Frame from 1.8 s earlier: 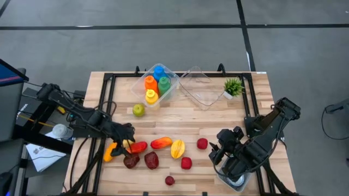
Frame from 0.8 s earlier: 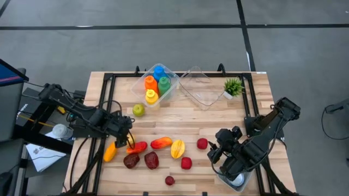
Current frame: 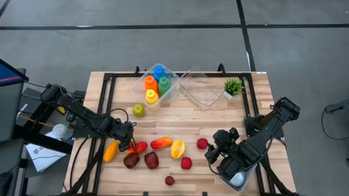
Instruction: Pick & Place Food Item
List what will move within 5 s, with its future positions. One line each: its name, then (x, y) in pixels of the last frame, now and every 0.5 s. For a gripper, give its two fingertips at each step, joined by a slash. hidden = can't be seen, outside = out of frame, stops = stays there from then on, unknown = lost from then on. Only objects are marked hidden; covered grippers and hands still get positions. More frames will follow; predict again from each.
round yellow fruit: (129, 139) (133, 138) (145, 130) (150, 124) (153, 117) (159, 113) (162, 114) (168, 104) (182, 83) hidden hidden
robot's left gripper: (124, 133)/(127, 142) (131, 135)/(134, 142) (146, 125)/(144, 130) (153, 120)/(149, 123) (157, 113)/(153, 116) (160, 109)/(156, 112) (165, 112)/(161, 114) (163, 109)/(158, 112) (154, 108)/(150, 111) (153, 109)/(149, 112) (150, 114)/(151, 118)
robot's right gripper: (206, 142)/(214, 135) (205, 142)/(213, 135) (184, 139)/(188, 129) (161, 122)/(164, 109) (162, 129)/(164, 115) (161, 122)/(165, 108) (162, 119)/(164, 111) (163, 113)/(165, 110) (191, 86)/(193, 85) (206, 93)/(208, 92) (205, 95)/(210, 92)

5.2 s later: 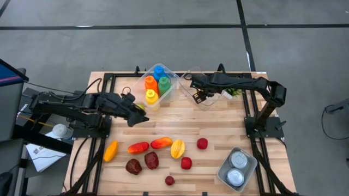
green apple: (139, 111) (139, 111) (139, 111) (139, 111) (139, 111) (139, 110) (139, 109) (147, 125) (150, 120) (155, 106) (169, 97)
robot's left gripper: (147, 113)/(149, 118) (131, 108)/(138, 114) (135, 108)/(141, 116) (134, 107)/(142, 114) (134, 107)/(142, 115) (134, 107)/(142, 114) (136, 110)/(142, 114) (144, 123)/(148, 126) (149, 120)/(147, 121) (153, 106)/(150, 109) (170, 98)/(169, 102)
robot's right gripper: (203, 95)/(210, 91) (200, 100)/(207, 94) (198, 100)/(205, 94) (197, 100)/(204, 95) (197, 101)/(204, 95) (196, 101)/(203, 95) (195, 102)/(202, 96) (188, 105)/(194, 99) (175, 115)/(177, 105) (179, 121)/(179, 110) (193, 116)/(195, 103)

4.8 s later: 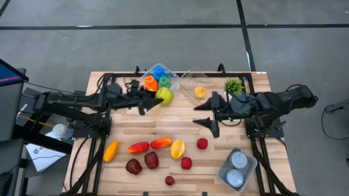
round yellow fruit: (200, 93) (200, 93) (200, 93) (200, 93) (200, 93) hidden (200, 93) (200, 93) (197, 92) (192, 90) (192, 88)
green apple: (165, 96) (175, 98) (177, 96) (176, 93) (175, 90) (188, 80) hidden hidden (207, 88) (207, 93) (205, 93)
robot's left gripper: (162, 94)/(163, 100) (175, 97)/(174, 100) (175, 96)/(174, 98) (175, 93)/(173, 95) (175, 92)/(172, 94) (161, 86)/(159, 91) (147, 84)/(146, 90) (144, 89)/(145, 96) (137, 105)/(140, 114) (129, 115)/(134, 123) (113, 134)/(119, 144)
robot's right gripper: (193, 121)/(194, 110) (186, 115)/(189, 100) (183, 105)/(189, 87) (173, 102)/(179, 85) (172, 97)/(177, 83) (184, 85)/(192, 73) (207, 89)/(216, 82) (206, 88)/(215, 83) (203, 91)/(211, 85) stops

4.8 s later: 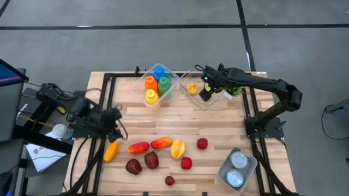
yellow-orange mango: (111, 151) (111, 156) (112, 160) (113, 164) (114, 167) (114, 170) (116, 163) (128, 138) (145, 113) (166, 105) (179, 101)
robot's left gripper: (118, 126)/(123, 136) (106, 138)/(113, 148) (110, 145)/(117, 155) (115, 155)/(120, 165) (115, 163)/(119, 174) (115, 168)/(120, 176) (116, 166)/(120, 172) (131, 133)/(132, 134) (152, 103)/(151, 107) (172, 99)/(171, 101) (186, 100)/(184, 102)
robot's right gripper: (204, 93)/(213, 85) (204, 93)/(213, 85) (203, 94)/(212, 86) (202, 97)/(211, 88) (202, 97)/(211, 89) (202, 97)/(211, 89) (197, 103)/(205, 94) (178, 118)/(182, 106) (174, 114)/(178, 105) stops

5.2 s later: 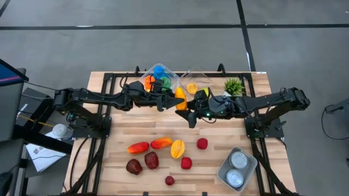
yellow-orange mango: (181, 100) (182, 95) (199, 79) (200, 80) (199, 82) stops
red mango: (138, 148) (138, 148) (138, 148) (138, 148) (138, 148) (138, 148) (138, 148) (138, 148) (140, 144) (141, 145) (146, 137)
robot's left gripper: (186, 98)/(185, 101) (182, 97)/(181, 102) (160, 86)/(161, 91) (145, 89)/(147, 95) (137, 99)/(140, 105) (128, 113)/(131, 121) (124, 128)/(126, 139) (132, 140)/(133, 151) (133, 139)/(135, 149) (136, 143)/(136, 149) (141, 137)/(142, 142)
robot's right gripper: (176, 111)/(180, 105) (177, 104)/(181, 100) (195, 88)/(201, 86) (199, 86)/(204, 83) (195, 83)/(201, 79) (197, 85)/(205, 77) (196, 85)/(205, 76) (195, 91)/(205, 82) (194, 97)/(203, 88) (192, 101)/(201, 91) (180, 111)/(188, 100)

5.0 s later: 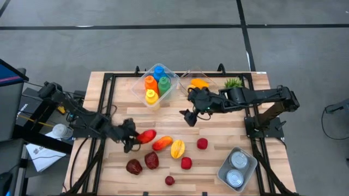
red mango: (146, 137) (149, 111) (159, 108) (165, 107) (174, 105) (194, 98) (214, 91) stops
robot's left gripper: (141, 137)/(142, 142) (149, 113)/(148, 119) (158, 108)/(158, 115) (166, 110)/(165, 118) (166, 110)/(165, 120) (153, 103)/(153, 114) (150, 104)/(151, 114) (150, 106)/(151, 116) (138, 136)/(136, 146) (133, 159)/(128, 170) (140, 165)/(136, 176)
robot's right gripper: (180, 111)/(188, 100) (169, 108)/(177, 97) (158, 110)/(165, 97) (158, 108)/(164, 96) (162, 102)/(167, 95) (197, 78)/(204, 75) (207, 85)/(214, 82) (206, 86)/(215, 82) (199, 89)/(211, 83) (193, 101)/(203, 92) (190, 107)/(201, 98)

